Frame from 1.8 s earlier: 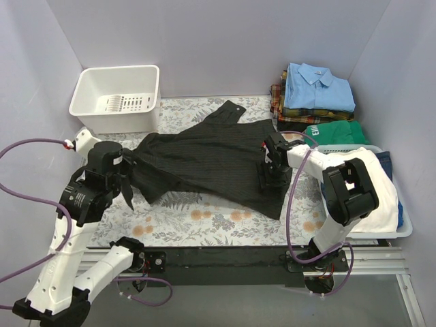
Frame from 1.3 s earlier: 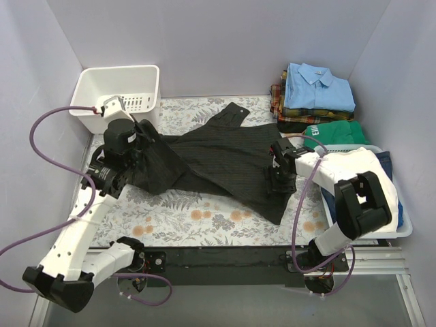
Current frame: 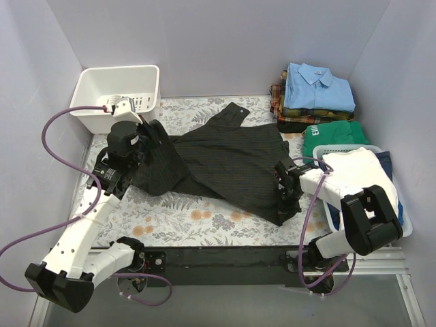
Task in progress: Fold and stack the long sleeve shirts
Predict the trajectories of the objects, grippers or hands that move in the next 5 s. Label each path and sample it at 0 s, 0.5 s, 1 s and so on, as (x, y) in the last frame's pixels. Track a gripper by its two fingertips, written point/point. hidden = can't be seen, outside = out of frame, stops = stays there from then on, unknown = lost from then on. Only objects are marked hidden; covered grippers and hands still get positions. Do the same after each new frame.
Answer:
robot's left gripper: (155, 128)/(155, 128) (145, 141)/(145, 141) (145, 139)/(145, 139) (144, 129)/(144, 129) (147, 131)/(147, 131) (168, 123)/(168, 123) (202, 116)/(202, 116) (211, 127)/(219, 128) (167, 150)/(181, 147) (146, 179)/(156, 174) (133, 194)/(143, 188)
robot's right gripper: (280, 221)/(280, 221) (292, 216)/(292, 216) (296, 203)/(296, 203) (290, 183)/(290, 183) (283, 174)/(283, 174) (280, 175)/(281, 175) (280, 176)/(281, 176) (279, 177)/(280, 177) (277, 173)/(284, 173) (261, 172)/(271, 170) (261, 187)/(270, 187)

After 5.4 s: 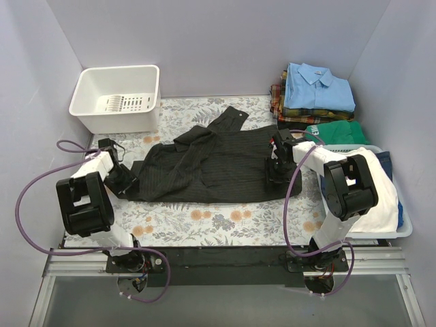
robot's left gripper: (130, 199)/(138, 192) (148, 196)/(156, 187) (157, 187)/(165, 179) (164, 192)/(165, 190) (163, 177)/(163, 177) (153, 168)/(153, 168) (146, 171)/(151, 167) (169, 142)/(178, 137) (186, 132)/(196, 127) (185, 141)/(197, 137) (191, 143)/(191, 143)
robot's right gripper: (265, 189)/(274, 189) (267, 189)/(275, 190) (267, 189)/(275, 190) (267, 189)/(276, 190) (268, 189)/(276, 190) (269, 189)/(277, 189) (270, 189)/(278, 189) (271, 182)/(282, 182) (270, 163)/(281, 163) stops

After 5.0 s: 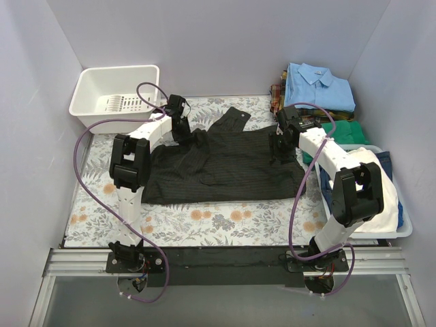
robot's left gripper: (191, 143)/(191, 143) (194, 129)/(194, 129) (204, 132)/(204, 132) (199, 173)/(214, 176) (170, 162)/(187, 157) (167, 168)/(183, 162) (166, 171)/(182, 164) (165, 171)/(181, 165) (157, 176)/(173, 168) stops
robot's right gripper: (270, 162)/(281, 162) (270, 162)/(281, 162) (261, 147)/(273, 148) (252, 147)/(265, 147) (221, 161)/(233, 158) (208, 172)/(219, 168) (218, 174)/(218, 174) (208, 174)/(219, 168) (205, 179)/(214, 173) (218, 170)/(218, 170) (217, 107)/(217, 107)

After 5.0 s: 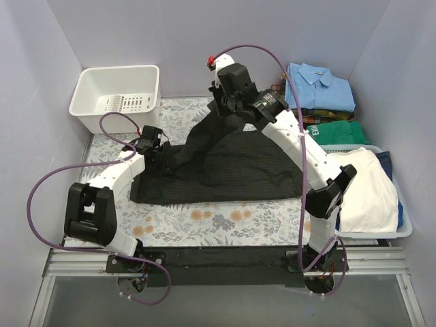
robot's left gripper: (159, 175)/(174, 169) (162, 168)/(178, 165) (162, 168)/(177, 164) (162, 169)/(178, 164) (156, 171)/(165, 167) (162, 169)/(169, 166) (161, 167)/(172, 163) (169, 165)/(169, 165) (159, 165)/(159, 165) (158, 168)/(158, 168) (158, 171)/(158, 171)
robot's right gripper: (218, 105)/(218, 105) (221, 84)/(221, 84) (221, 77)/(221, 77) (212, 73)/(212, 73) (217, 71)/(217, 71) (218, 70)/(218, 70) (218, 70)/(218, 70) (220, 70)/(221, 70) (234, 96)/(234, 96) (255, 140)/(255, 140) (260, 173)/(262, 172)

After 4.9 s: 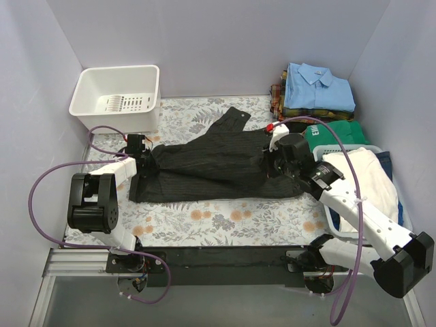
robot's right gripper: (260, 164)/(261, 164) (258, 196)/(267, 194) (268, 214)/(280, 214) (249, 186)/(266, 182) (238, 186)/(251, 181) (248, 197)/(257, 194) (257, 194)/(257, 194) (240, 109)/(240, 109) (244, 98)/(244, 98) (243, 102)/(243, 102) (269, 171)/(269, 171)

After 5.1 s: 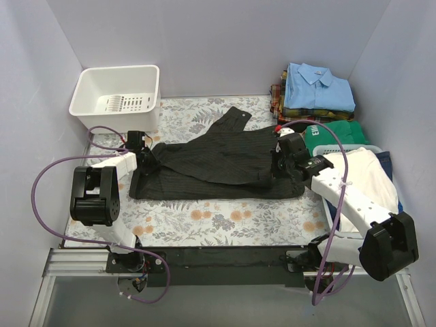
robot's left gripper: (160, 170)/(160, 170) (161, 168)/(161, 168) (162, 167)/(162, 167) (161, 167)/(161, 167) (156, 174)/(164, 168) (153, 178)/(163, 171) (157, 199)/(166, 192) (142, 187)/(150, 180) (168, 192)/(175, 186) (160, 203)/(166, 195) (146, 203)/(150, 195)
robot's right gripper: (272, 171)/(272, 171) (277, 148)/(277, 148) (274, 150)/(274, 150) (284, 193)/(285, 193) (285, 186)/(298, 188) (276, 181)/(288, 182) (275, 180)/(287, 180) (275, 181)/(286, 182) (274, 181)/(286, 182) stops

